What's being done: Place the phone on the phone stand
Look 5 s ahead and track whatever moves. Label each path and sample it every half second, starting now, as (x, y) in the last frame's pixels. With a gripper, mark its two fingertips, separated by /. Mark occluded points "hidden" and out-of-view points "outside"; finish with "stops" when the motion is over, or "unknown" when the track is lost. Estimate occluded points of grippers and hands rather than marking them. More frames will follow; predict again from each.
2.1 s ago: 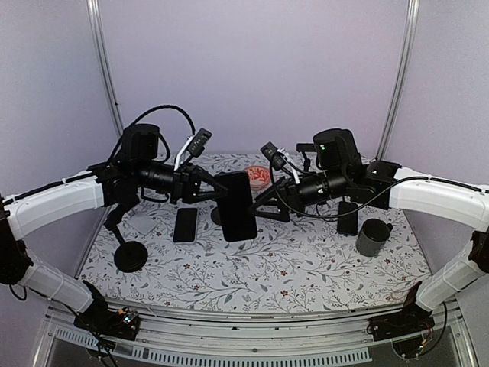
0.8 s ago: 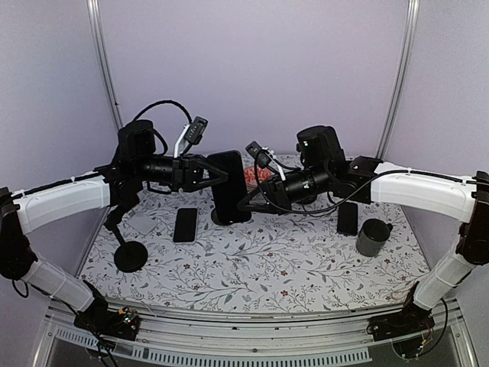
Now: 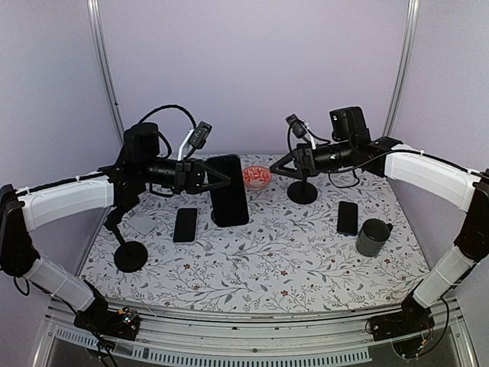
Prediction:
black phone: (228, 190) (224, 197) (221, 202) (219, 199) (219, 198) (219, 199) (219, 201) (218, 187) (228, 187) (244, 196) (253, 202)
tall black clamp phone stand: (304, 177) (304, 177) (304, 177) (304, 177) (304, 178) (303, 180) (302, 181) (289, 192) (264, 212) (250, 228) (243, 237)
robot's left gripper: (230, 181)/(229, 181) (227, 188)/(227, 188) (224, 192)/(224, 193) (222, 188)/(221, 188) (221, 188)/(221, 188) (221, 189)/(221, 190) (222, 191)/(222, 191) (221, 178)/(220, 179) (230, 178)/(230, 178) (251, 187)/(250, 188) (257, 193)/(256, 194)
robot's right gripper: (271, 170)/(279, 168) (317, 133)/(335, 134) (312, 145)/(329, 145) (308, 144)/(319, 145) (308, 147)/(315, 147) (311, 151)/(318, 152) (313, 153)/(316, 153) (306, 161)/(309, 161) (271, 182)/(274, 181) (255, 198)/(257, 197) (252, 200)/(253, 199)

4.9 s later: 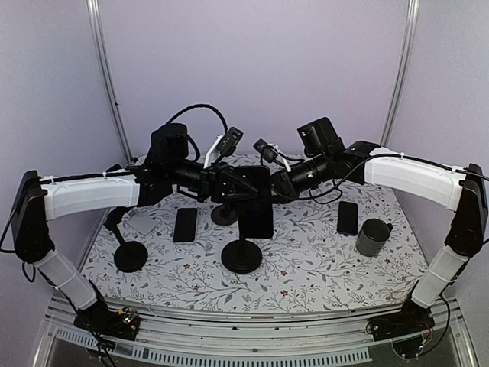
black phone: (254, 202) (248, 205) (247, 207) (241, 210) (238, 212) (241, 214) (245, 216) (246, 219) (245, 221) (245, 222) (254, 211)
tall black clamp phone stand: (243, 237) (244, 240) (242, 245) (243, 244) (246, 242) (248, 243) (251, 246) (251, 248) (251, 249) (251, 250) (259, 243)
robot's left gripper: (257, 192)/(256, 193) (252, 195)/(251, 195) (249, 197)/(249, 198) (242, 201)/(242, 201) (238, 205)/(238, 205) (240, 204)/(240, 205) (246, 208)/(246, 208) (249, 212)/(249, 212) (248, 216)/(248, 216) (248, 218)/(248, 219) (235, 215)/(241, 229)
robot's right gripper: (252, 200)/(254, 199) (252, 203)/(254, 201) (248, 208)/(250, 207) (249, 208)/(251, 207) (256, 209)/(259, 207) (262, 209)/(265, 207) (262, 215)/(265, 214) (259, 221)/(263, 217) (254, 214)/(258, 208) (251, 210)/(251, 209) (263, 193)/(263, 193)

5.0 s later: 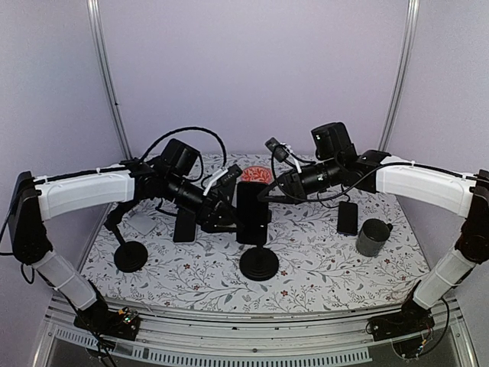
black phone: (252, 213) (284, 162) (294, 155) (305, 149) stops
tall black clamp phone stand: (258, 245) (284, 195) (294, 187) (304, 179) stops
blue-edged phone: (348, 218) (348, 218) (348, 218) (348, 218) (348, 218) (348, 218) (348, 218) (348, 218) (348, 218) (348, 218) (333, 222)
robot's left gripper: (237, 215)/(242, 229) (219, 194)/(228, 205) (209, 188)/(219, 199) (207, 189)/(219, 198) (206, 194)/(218, 203) (204, 195)/(218, 205) (200, 191)/(218, 202) (178, 179)/(203, 187) (171, 182)/(196, 186) (170, 185)/(194, 188) (175, 185)/(198, 189)
robot's right gripper: (261, 196)/(261, 196) (294, 148)/(294, 148) (315, 134)/(316, 134) (316, 134)/(317, 134) (313, 135)/(318, 135) (324, 137)/(335, 137) (341, 183)/(358, 186) (338, 205)/(362, 207) (336, 216)/(361, 218) (339, 218)/(360, 219) (325, 223)/(345, 221)

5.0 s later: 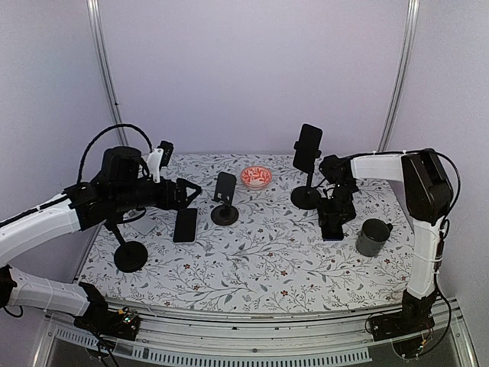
blue-edged phone: (331, 222) (300, 246) (296, 241) (300, 245) (298, 245) (296, 246) (290, 239) (275, 220) (269, 206) stops
short dark grey phone stand: (225, 200) (225, 200) (225, 200) (225, 200) (227, 202) (233, 206) stops
robot's left gripper: (176, 186)/(200, 189) (183, 182)/(206, 185) (194, 181)/(216, 182) (197, 186)/(202, 186) (207, 200)/(212, 201) (222, 212)/(226, 212) (198, 217)/(212, 218) (216, 190)/(230, 190) (243, 188)/(255, 187) (259, 187)/(260, 187) (260, 188)/(262, 188)
robot's right gripper: (321, 225)/(341, 223) (289, 251)/(310, 245) (286, 241)/(307, 236) (291, 248)/(311, 242) (288, 246)/(308, 241) (287, 247)/(307, 242) (282, 244)/(301, 239) (268, 228)/(287, 221) (258, 210)/(278, 202) stops

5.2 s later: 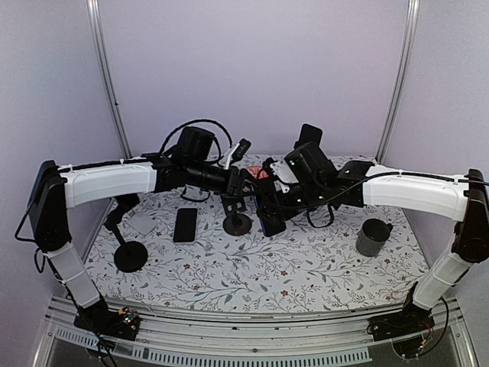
blue-edged phone: (269, 207) (283, 242) (287, 261) stops
silver-edged phone: (186, 226) (186, 226) (186, 226) (186, 226) (185, 225) (184, 225) (182, 224) (177, 221) (184, 196) (204, 185) (217, 180)
robot's left gripper: (256, 191)/(264, 191) (200, 202)/(226, 205) (178, 227)/(206, 231) (173, 231)/(200, 234) (170, 235)/(197, 238) (168, 234)/(195, 236) (173, 236)/(192, 237) (166, 240)/(187, 240) (174, 211)/(195, 211) (195, 197)/(217, 199) (205, 192)/(228, 196)
robot's right gripper: (259, 213)/(279, 204) (274, 247)/(294, 238) (276, 266)/(298, 257) (273, 265)/(300, 256) (278, 268)/(306, 259) (276, 266)/(304, 258) (276, 266)/(304, 258) (267, 245)/(296, 236) (245, 194)/(268, 190) (221, 173)/(239, 171) (221, 177)/(225, 176)

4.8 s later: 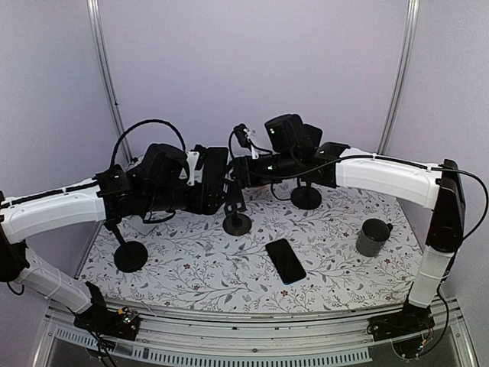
silver-edged phone: (215, 180) (222, 180) (239, 200) (241, 199) (241, 194) (241, 193) (238, 186) (234, 176) (230, 192) stops
robot's left gripper: (203, 193)/(225, 197) (204, 186)/(233, 193) (201, 175)/(218, 189) (206, 173)/(229, 177) (222, 170)/(250, 169) (231, 175)/(258, 174) (229, 174)/(252, 172) (219, 157)/(245, 153) (211, 178)/(235, 172) (215, 176)/(239, 171) (217, 176)/(241, 172)
robot's right gripper: (220, 177)/(232, 176) (228, 179)/(230, 179) (246, 200)/(247, 199) (248, 200)/(249, 200) (247, 194)/(248, 193) (246, 193)/(247, 193) (239, 198)/(257, 192) (268, 205)/(288, 198) (275, 216)/(294, 208) (279, 221)/(299, 213) (280, 224)/(299, 217)

